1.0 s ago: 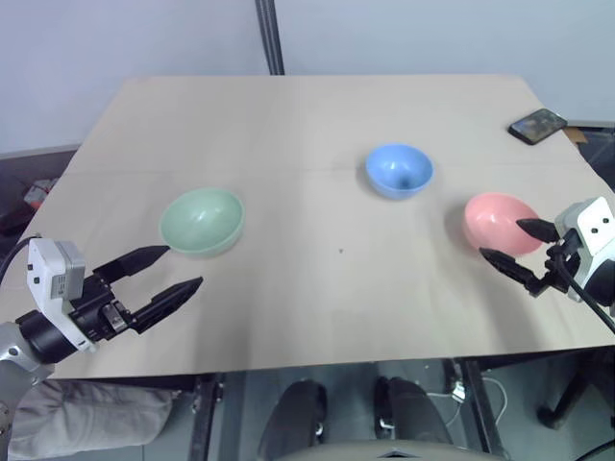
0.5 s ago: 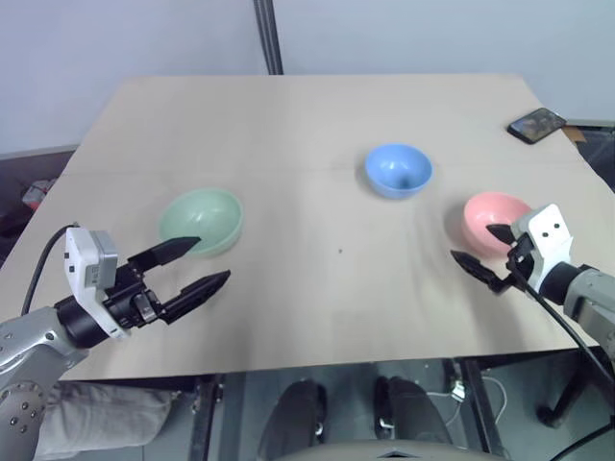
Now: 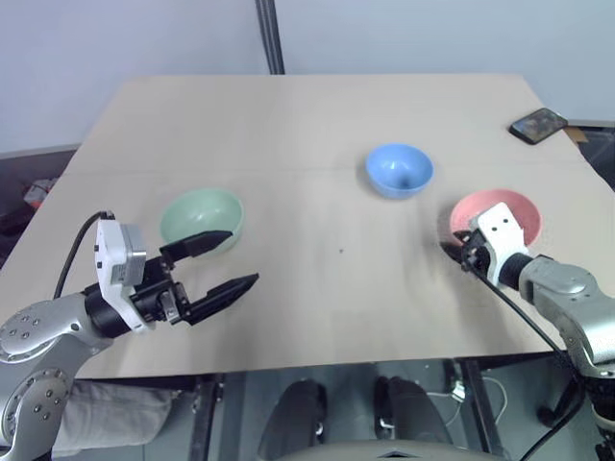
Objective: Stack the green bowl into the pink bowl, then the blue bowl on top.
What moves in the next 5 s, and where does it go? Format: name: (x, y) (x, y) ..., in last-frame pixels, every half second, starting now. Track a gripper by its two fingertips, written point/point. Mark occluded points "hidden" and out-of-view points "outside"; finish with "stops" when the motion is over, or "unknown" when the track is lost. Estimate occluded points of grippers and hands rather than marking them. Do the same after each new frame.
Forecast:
pink bowl: (495, 222) (490, 213) (485, 203) (465, 198) (426, 214) (387, 231) (372, 237) stops
green bowl: (201, 222) (201, 222) (201, 222) (201, 222) (201, 222) (201, 222) (201, 222) (201, 222) (205, 220) (214, 214) (276, 206)
left gripper: (233, 233)/(259, 275) (238, 233)/(264, 275) (242, 233)/(268, 274) (245, 236)/(270, 278) (243, 234)/(268, 276) (242, 232)/(267, 274) (219, 227)/(254, 255) (197, 220)/(242, 246) (203, 225)/(243, 252) (223, 227)/(251, 243) (285, 216)/(301, 233)
right gripper: (453, 233)/(439, 243) (452, 227)/(446, 232) (451, 219)/(444, 225) (438, 215)/(430, 222) (432, 190)/(418, 210) (426, 166)/(406, 199) (412, 149)/(391, 187) (388, 191)/(377, 241) (400, 200)/(385, 247) (405, 192)/(385, 238) (425, 192)/(399, 235)

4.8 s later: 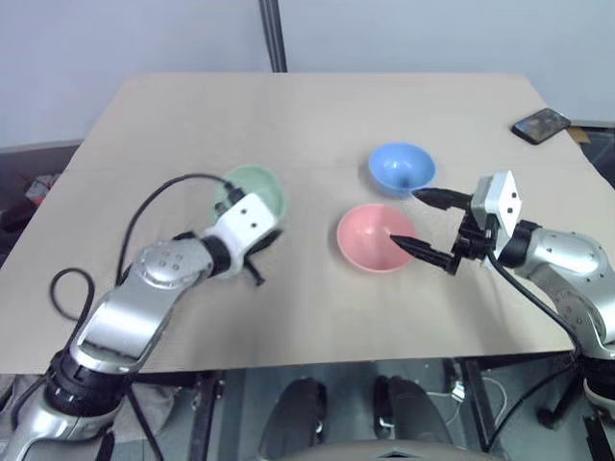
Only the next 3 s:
green bowl: (250, 198) (315, 218) (368, 233) stops
blue bowl: (398, 171) (398, 171) (398, 171) (404, 165) (409, 153) (392, 182) (377, 221)
left gripper: (263, 217)/(283, 230) (319, 214)/(328, 239) (333, 197)/(343, 230) (286, 206)/(304, 234) (250, 212)/(273, 236) (256, 205)/(279, 228) (257, 211)/(281, 233)
right gripper: (412, 192)/(389, 236) (443, 192)/(413, 234) (455, 186)/(423, 227) (425, 187)/(407, 210) (401, 182)/(395, 190) (387, 207)/(383, 221) (401, 204)/(387, 240)

